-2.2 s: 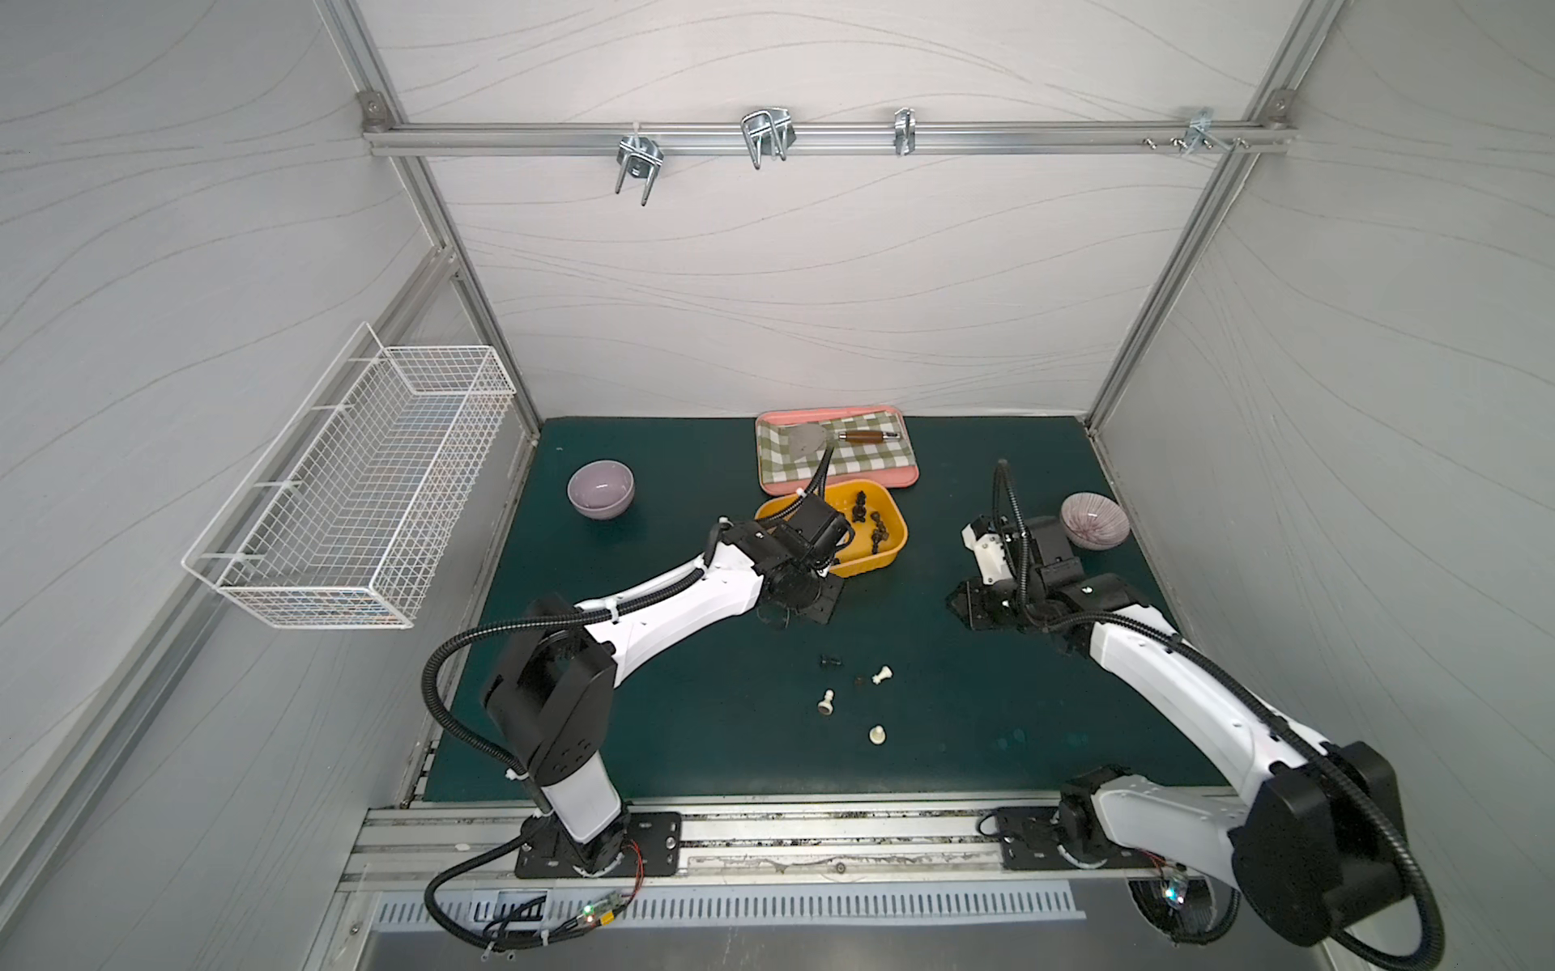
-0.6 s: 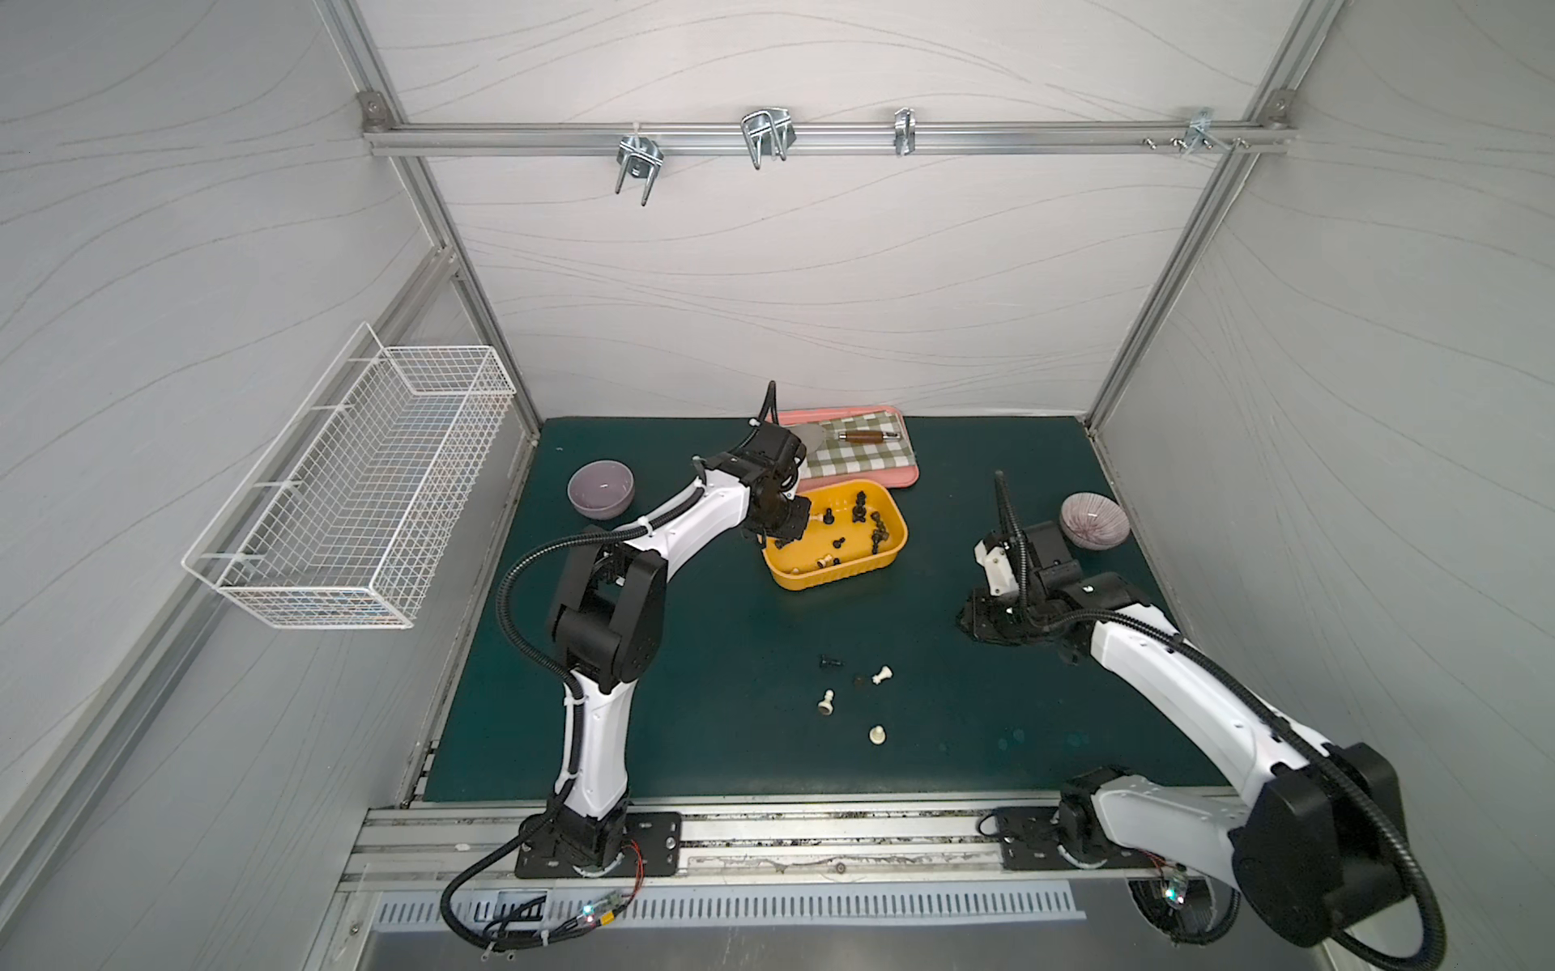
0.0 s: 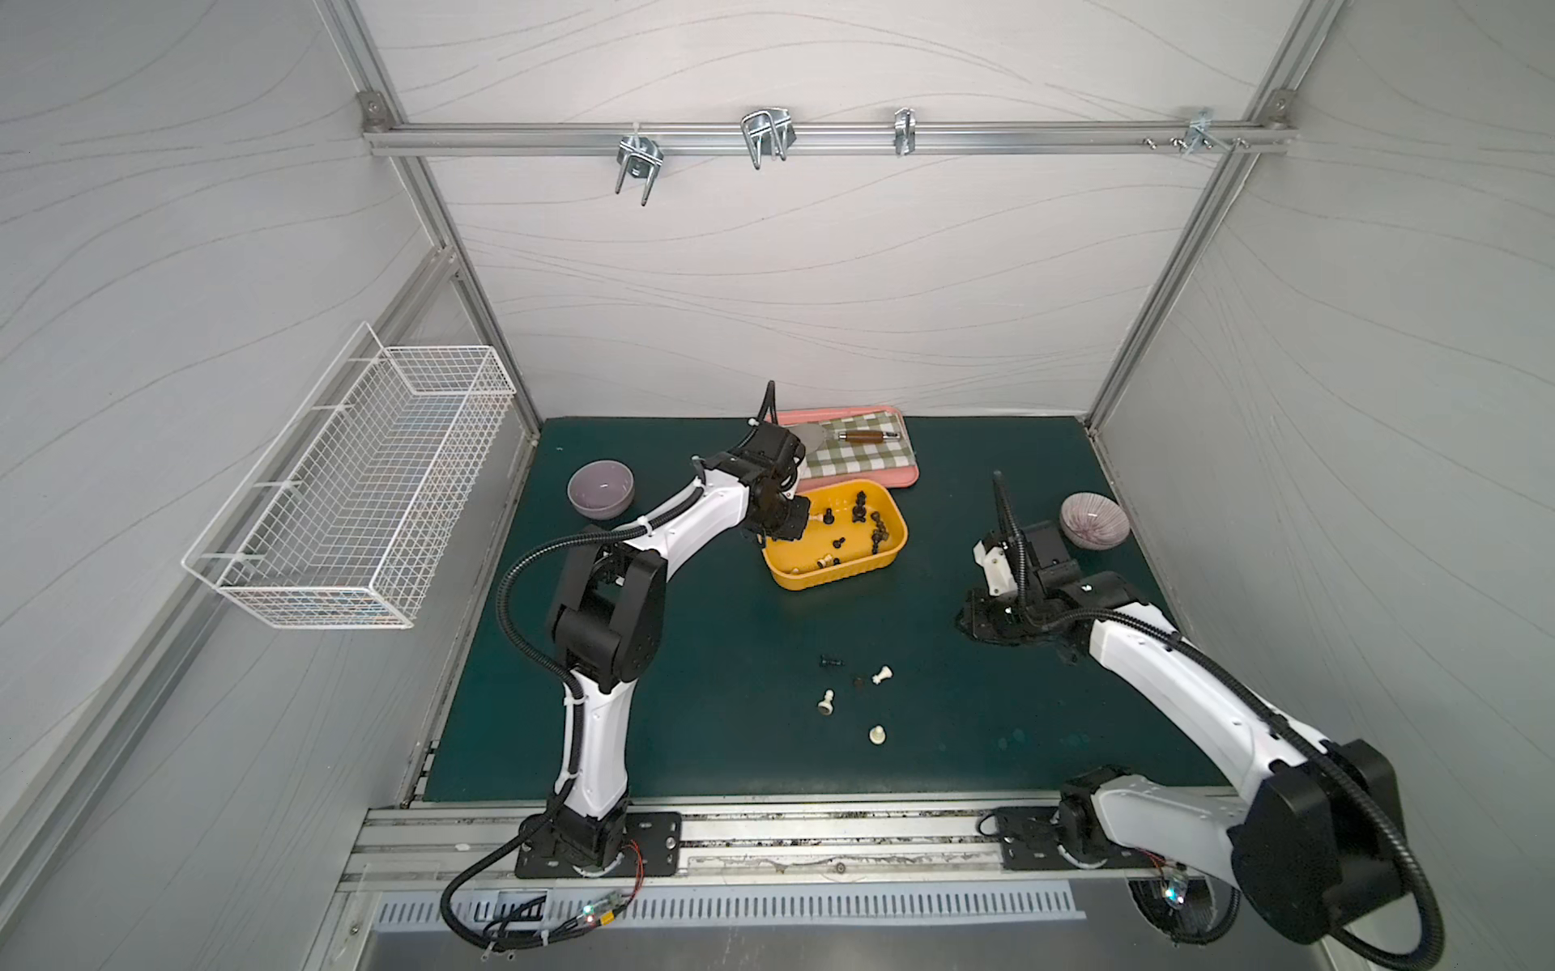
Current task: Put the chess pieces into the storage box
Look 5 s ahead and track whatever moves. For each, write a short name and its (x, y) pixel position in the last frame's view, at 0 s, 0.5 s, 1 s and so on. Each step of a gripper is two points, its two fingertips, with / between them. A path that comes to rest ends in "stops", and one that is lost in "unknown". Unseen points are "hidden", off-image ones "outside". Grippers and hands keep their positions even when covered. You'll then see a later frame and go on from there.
left gripper: (775, 539)/(794, 541) (773, 541)/(792, 544) (767, 545)/(787, 547) (759, 553)/(779, 555) (752, 563)/(771, 566) (748, 568)/(767, 571) (744, 571)/(764, 574) stops
right gripper: (957, 617)/(972, 638) (948, 617)/(962, 638) (930, 620)/(945, 640) (903, 631)/(918, 650) (882, 645)/(897, 662) (877, 654)/(891, 671) (874, 657)/(889, 674) (872, 660)/(887, 677) (858, 672)/(872, 689) stops

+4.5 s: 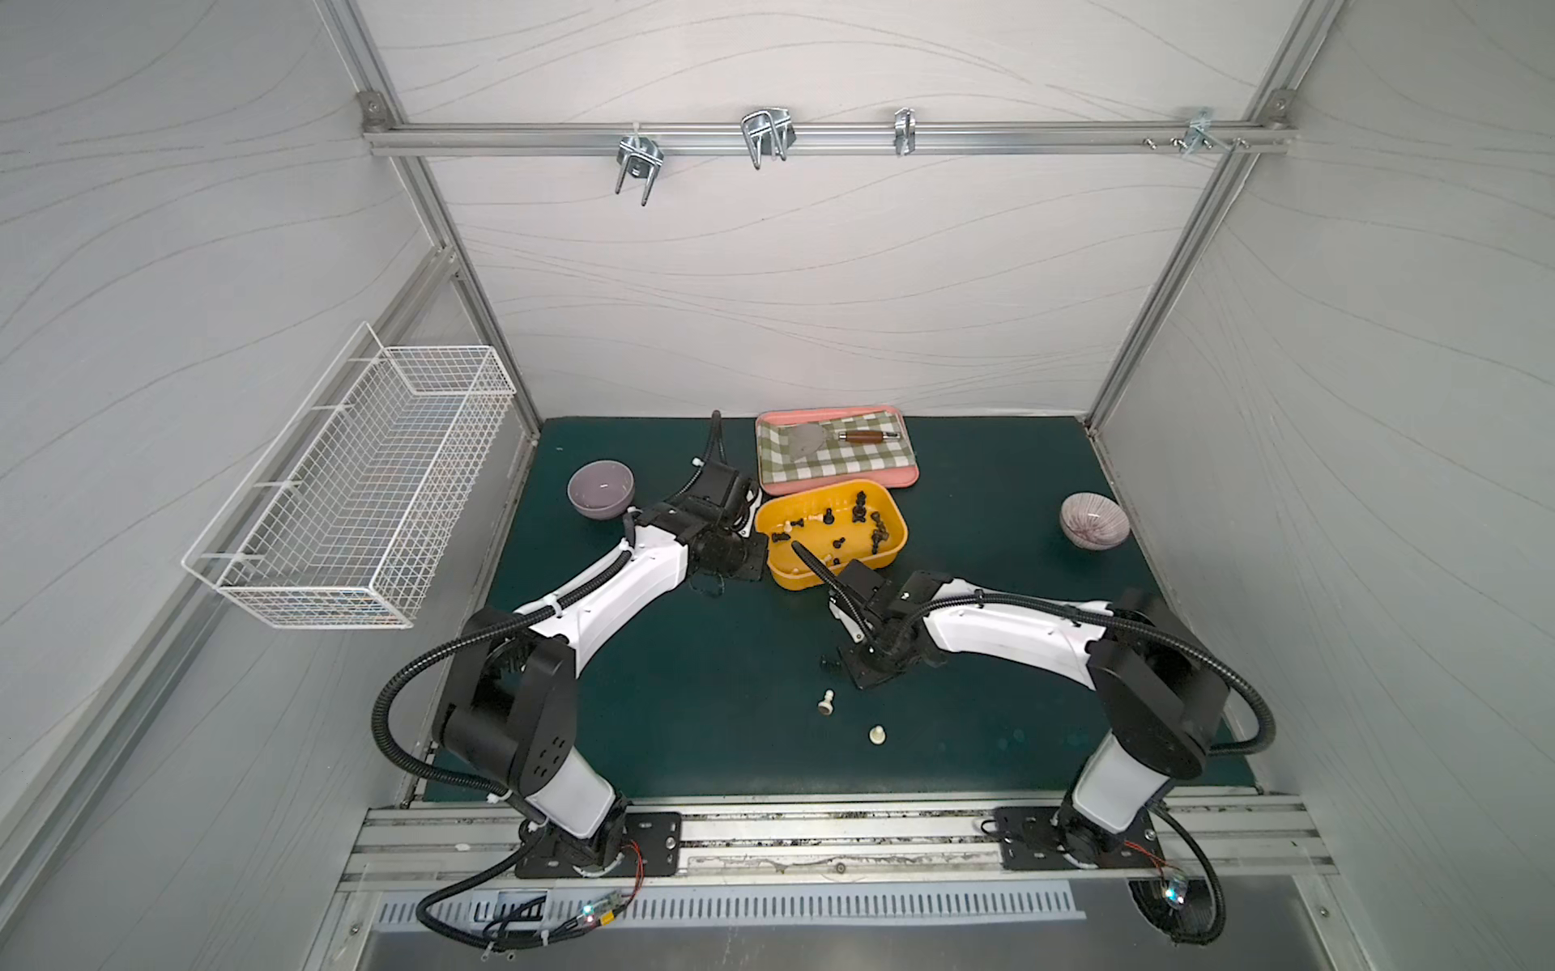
left gripper: (739, 578)/(758, 580) (739, 578)/(758, 581) (739, 578)/(758, 582) (736, 580)/(756, 587) (726, 595)/(746, 600) (709, 634)/(729, 638) (712, 636)/(731, 638) (714, 634)/(734, 636) stops
right gripper: (848, 675)/(865, 687) (849, 677)/(863, 686) (850, 679)/(861, 685) (848, 672)/(858, 680) (845, 660)/(855, 667) (860, 549)/(870, 556) (863, 527)/(872, 534) (858, 522)/(867, 529) (855, 524)/(865, 529) (853, 514)/(863, 519) (848, 510)/(860, 515)

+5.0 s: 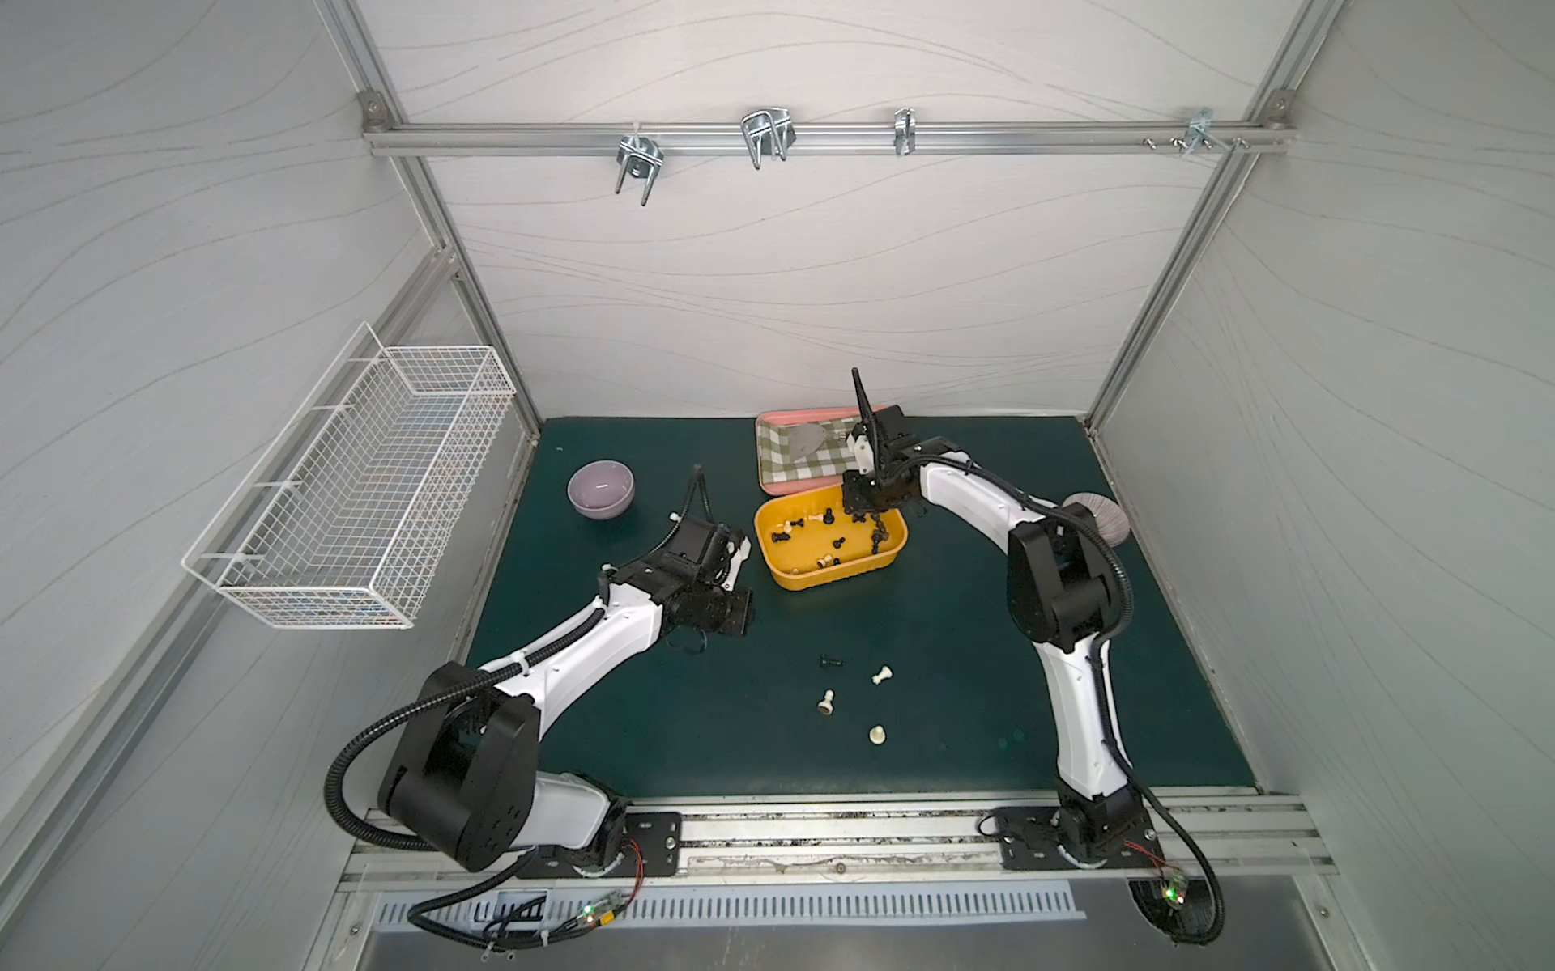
left gripper: (724, 631)/(743, 636) (726, 631)/(745, 638) (744, 647)/(763, 653) (781, 668)/(803, 661) (802, 680)/(826, 670) (808, 679)/(832, 671) (813, 677)/(838, 672) (818, 675)/(834, 672) (821, 675)/(831, 672) (825, 669)/(835, 666) (811, 606)/(821, 602)
right gripper: (848, 510)/(860, 515) (848, 506)/(864, 515) (863, 491)/(877, 504) (936, 533)/(949, 555) (982, 580)/(996, 605) stops

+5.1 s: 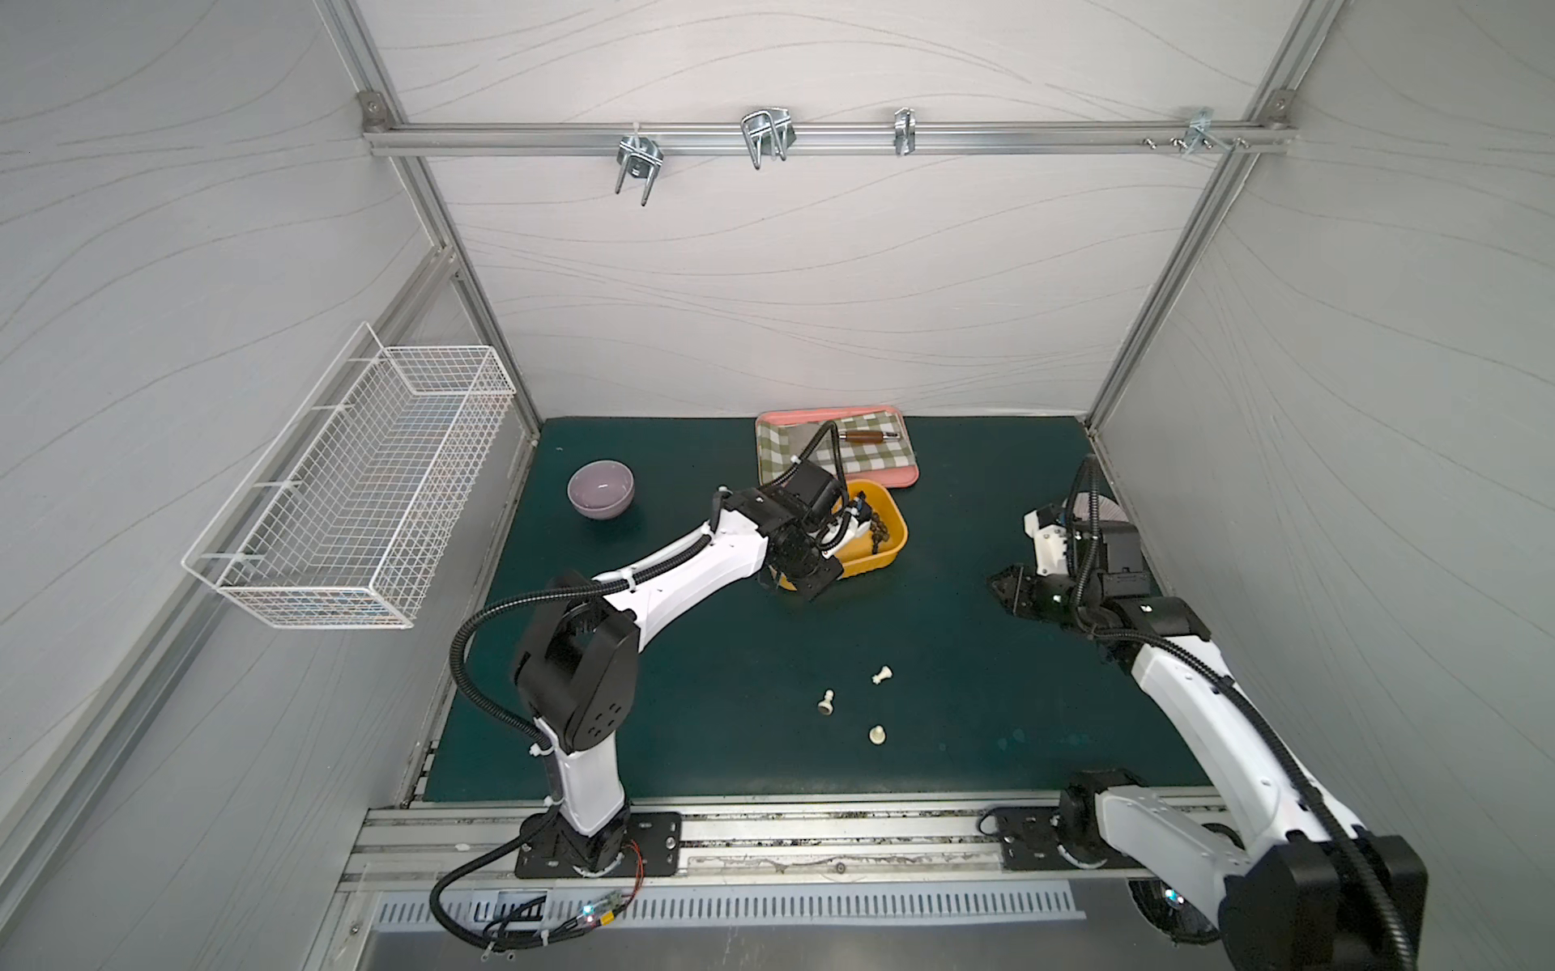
left gripper: (809, 597)/(819, 592) (787, 553)/(797, 556) (787, 556)/(797, 559) (785, 558)/(799, 561) (779, 562)/(798, 565) (756, 587)/(773, 595) (739, 621)/(756, 629) stops
right gripper: (989, 583)/(1006, 609) (989, 583)/(1006, 609) (986, 583)/(1003, 609) (985, 584)/(1002, 610) (978, 589)/(995, 615) (931, 621)/(948, 643) (897, 663)/(906, 685) (880, 669)/(894, 685) (867, 675)/(884, 685) stops

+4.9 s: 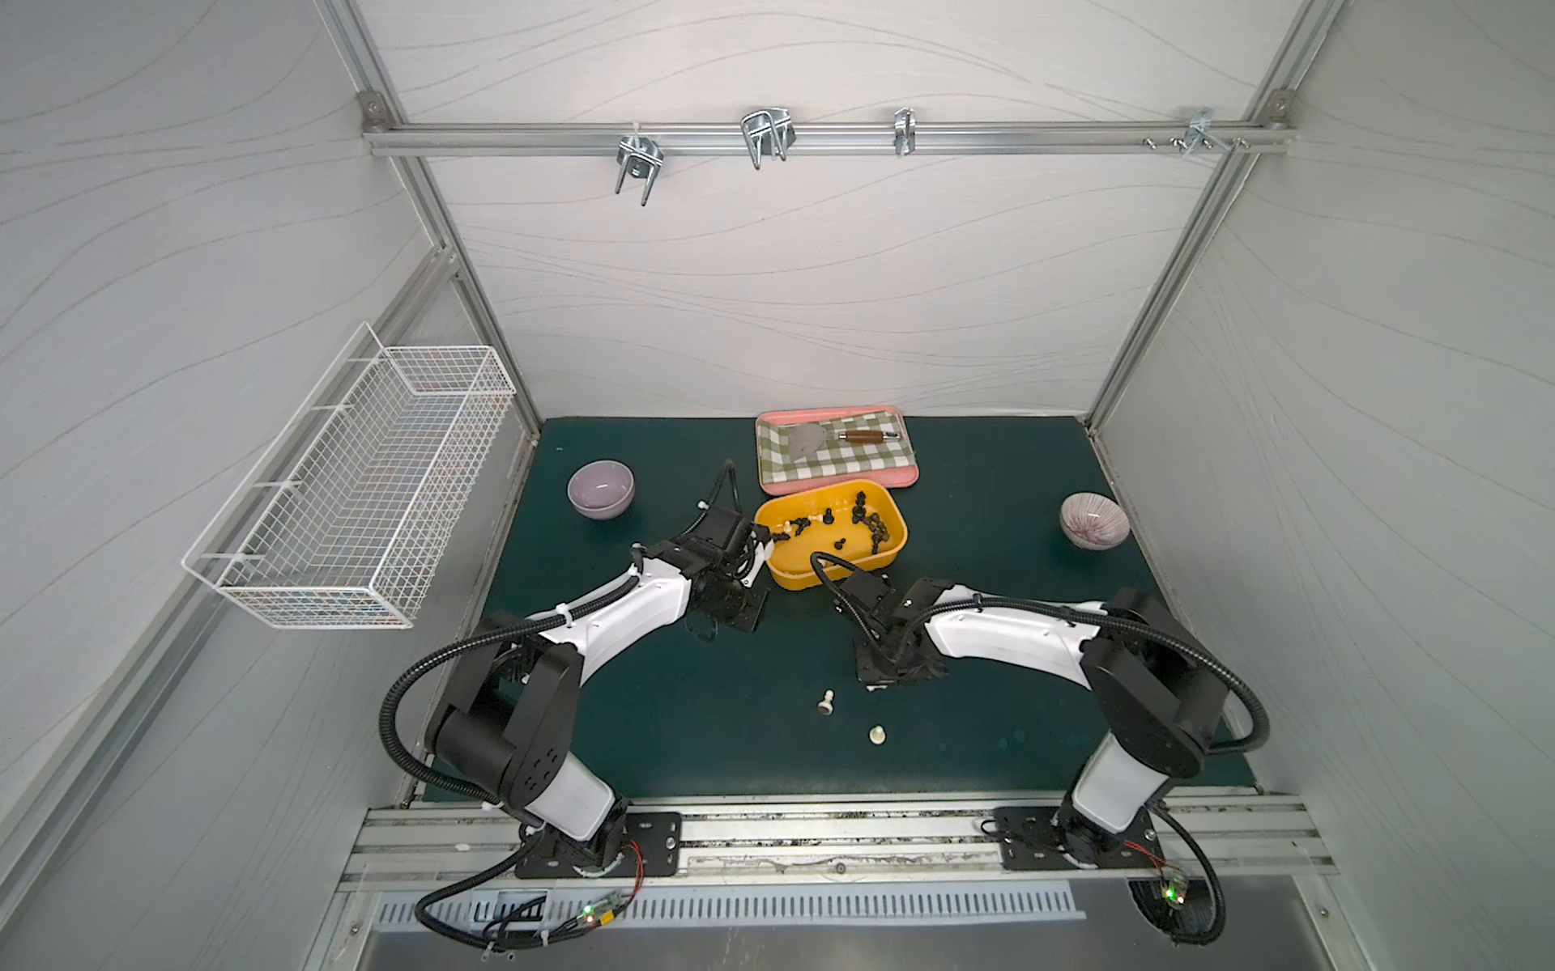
white chess piece: (877, 685) (844, 705) (831, 714) (831, 714) hidden hidden hidden hidden hidden hidden hidden
white chess piece: (826, 702) (821, 698) (814, 691) (809, 680) stops
right gripper: (860, 677)/(875, 682) (853, 672)/(868, 675) (840, 676)/(855, 683) (825, 697)/(841, 707) (819, 715)/(838, 722) (817, 718)/(836, 723) (818, 720)/(832, 723) (818, 693)/(830, 696) (817, 643)/(829, 646) (832, 540)/(841, 545) (840, 521)/(850, 526)

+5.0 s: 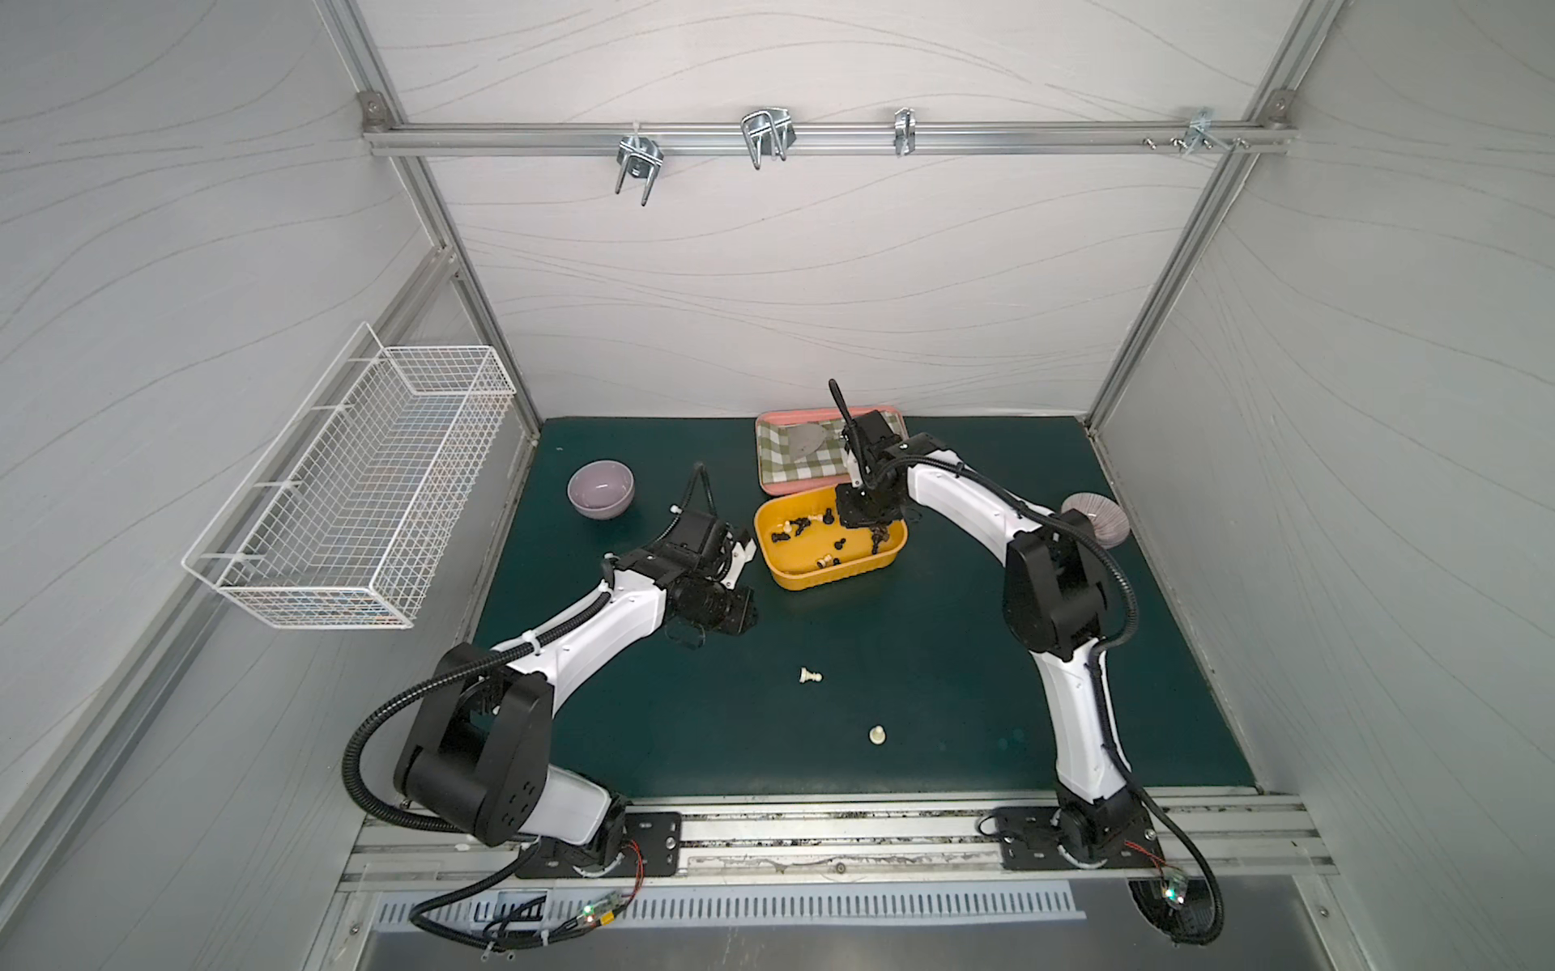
left gripper: (724, 631)/(743, 636) (726, 631)/(745, 636) (727, 632)/(747, 637) (733, 641)/(753, 645) (747, 652)/(767, 656) (768, 664)/(787, 670) (783, 676)/(803, 678) (785, 688)/(812, 683) (788, 692)/(814, 687) stops
right gripper: (841, 522)/(850, 527) (836, 515)/(850, 520) (834, 510)/(851, 515) (835, 495)/(852, 503) (862, 507)/(879, 520) (912, 542)/(927, 561) (955, 571)/(970, 595) (975, 575)/(992, 600) stops

